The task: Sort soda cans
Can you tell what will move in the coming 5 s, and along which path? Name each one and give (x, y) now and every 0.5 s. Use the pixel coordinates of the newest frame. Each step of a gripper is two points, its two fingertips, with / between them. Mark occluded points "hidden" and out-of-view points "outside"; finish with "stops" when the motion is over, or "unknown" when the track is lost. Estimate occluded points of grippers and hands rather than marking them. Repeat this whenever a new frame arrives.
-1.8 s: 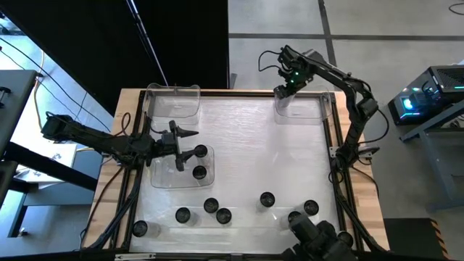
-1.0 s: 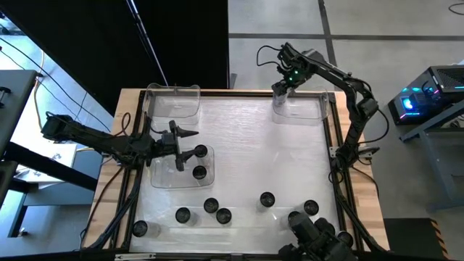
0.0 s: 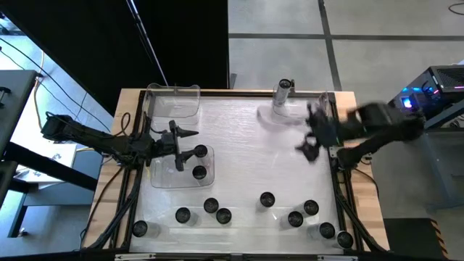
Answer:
silver soda can: (322, 231) (322, 231) (322, 231) (322, 231) (320, 230) hidden hidden hidden hidden hidden (286, 104)
robot's right gripper: (295, 150)/(304, 138) (312, 218)/(322, 205) (323, 232)/(337, 220) (320, 235)/(333, 223) (321, 236)/(332, 224) (325, 213)/(333, 204) (321, 200)/(329, 190) (316, 182)/(325, 174) (305, 160)/(313, 152) (292, 104)/(302, 98) (286, 102)/(295, 97)

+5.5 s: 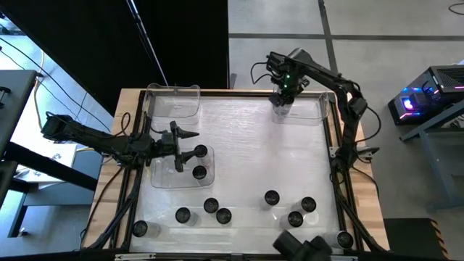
robot's left gripper: (200, 135)/(202, 150) (200, 135)/(202, 150) (200, 135)/(202, 150) (200, 135)/(202, 150) (200, 135)/(202, 150) (199, 135)/(201, 151) (196, 141)/(198, 159) (196, 148)/(196, 166) (192, 173)/(189, 191) (191, 205)/(186, 223) (195, 200)/(191, 218)
robot's right gripper: (283, 106)/(291, 100) (280, 107)/(290, 100) (279, 107)/(288, 99) (295, 97)/(307, 88) (289, 143)/(299, 129) (253, 211)/(254, 191) (253, 199)/(256, 182) (244, 185)/(245, 168) (220, 195)/(219, 178) (214, 210)/(212, 191) (209, 209)/(210, 190)

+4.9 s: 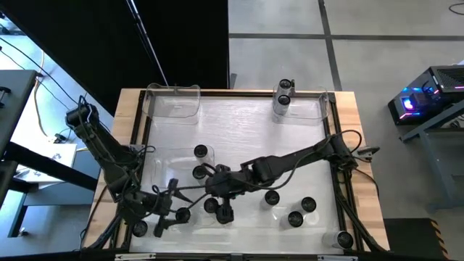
silver soda can: (224, 217) (224, 217) (224, 217) (224, 217) (223, 219) (223, 220) (221, 219) (221, 218) (230, 197) (241, 162) (240, 155)
robot's left gripper: (194, 203)/(189, 221) (187, 191)/(183, 209) (190, 185)/(188, 203) (192, 184)/(189, 202) (195, 180)/(194, 198) (195, 178)/(195, 196) (197, 173)/(198, 191) (197, 174)/(198, 192) (197, 175)/(197, 193) (198, 173)/(200, 191) (219, 159)/(222, 176)
robot's right gripper: (209, 209)/(209, 190) (240, 183)/(247, 165) (242, 236)/(240, 216) (234, 229)/(234, 209) (229, 224)/(232, 205) (226, 227)/(228, 209) (220, 226)/(220, 207) (217, 225)/(217, 208) (232, 212)/(233, 198) (236, 166)/(240, 154) (235, 147)/(240, 138)

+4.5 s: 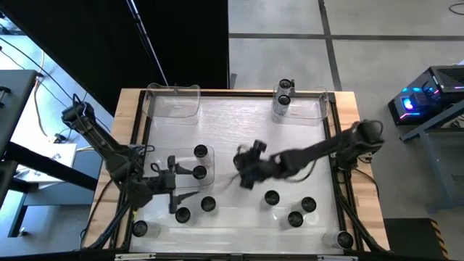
silver soda can: (241, 162) (240, 155) (239, 150) (238, 153) (237, 155) (237, 155) (237, 155) (237, 155) (237, 155) (239, 152) (237, 155)
robot's left gripper: (198, 173)/(200, 191) (219, 159)/(222, 176) (227, 155)/(229, 170) (228, 154)/(229, 170) (231, 154)/(232, 170) (240, 153)/(239, 170) (242, 159)/(238, 176) (248, 153)/(245, 170) (242, 140)/(241, 158) (241, 142)/(242, 159) (242, 150)/(242, 167)
robot's right gripper: (236, 166)/(240, 154) (235, 147)/(240, 138) (235, 153)/(239, 142) (234, 157)/(238, 144) (241, 152)/(246, 138) (257, 171)/(262, 154) (262, 180)/(268, 163) (261, 173)/(269, 157) (260, 180)/(266, 163) (260, 181)/(266, 164) (258, 185)/(264, 168)

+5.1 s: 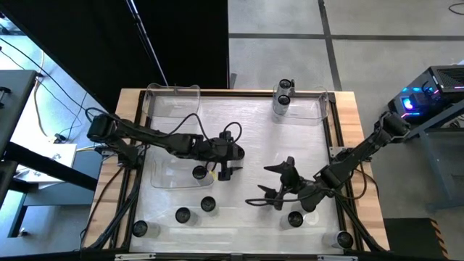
silver soda can: (237, 157) (237, 157) (238, 156) (231, 143) (199, 108) (189, 96) stops
robot's left gripper: (241, 150)/(241, 167) (239, 146)/(239, 163) (241, 150)/(241, 163) (237, 126)/(239, 140) (185, 74)/(194, 83) (181, 81)/(190, 87) (188, 83)/(196, 89) (184, 77)/(195, 85) (178, 86)/(188, 96) (186, 139)/(185, 153) (181, 171)/(179, 185)
robot's right gripper: (258, 185)/(264, 168) (258, 185)/(264, 168) (258, 185)/(264, 168) (258, 186)/(263, 169) (258, 184)/(264, 168) (258, 184)/(264, 168) (258, 184)/(264, 167) (258, 183)/(264, 167) (244, 193)/(247, 175) (240, 198)/(240, 180) (242, 200)/(241, 181)

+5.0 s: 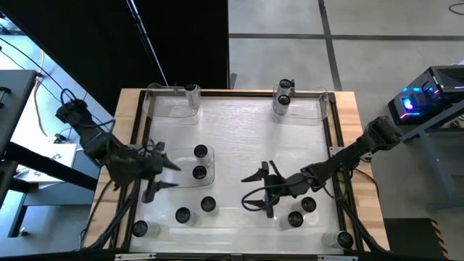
silver soda can: (304, 206) (304, 206) (304, 206) hidden hidden hidden hidden hidden (256, 148) (248, 148) (242, 147)
robot's left gripper: (181, 171)/(179, 185) (160, 190)/(162, 203) (202, 166)/(203, 180) (234, 145)/(233, 159) (229, 151)/(228, 165) (227, 156)/(225, 169) (227, 156)/(225, 169) (219, 148)/(217, 161) (213, 138)/(212, 151) (214, 139)/(215, 151) (215, 138)/(217, 149)
robot's right gripper: (242, 200)/(241, 181) (254, 194)/(252, 173) (302, 199)/(301, 180) (318, 220)/(314, 200) (310, 216)/(308, 196) (309, 218)/(307, 199) (307, 209)/(305, 194) (294, 169)/(296, 157) (262, 148)/(264, 137) (251, 149)/(252, 139) (244, 151)/(246, 138)

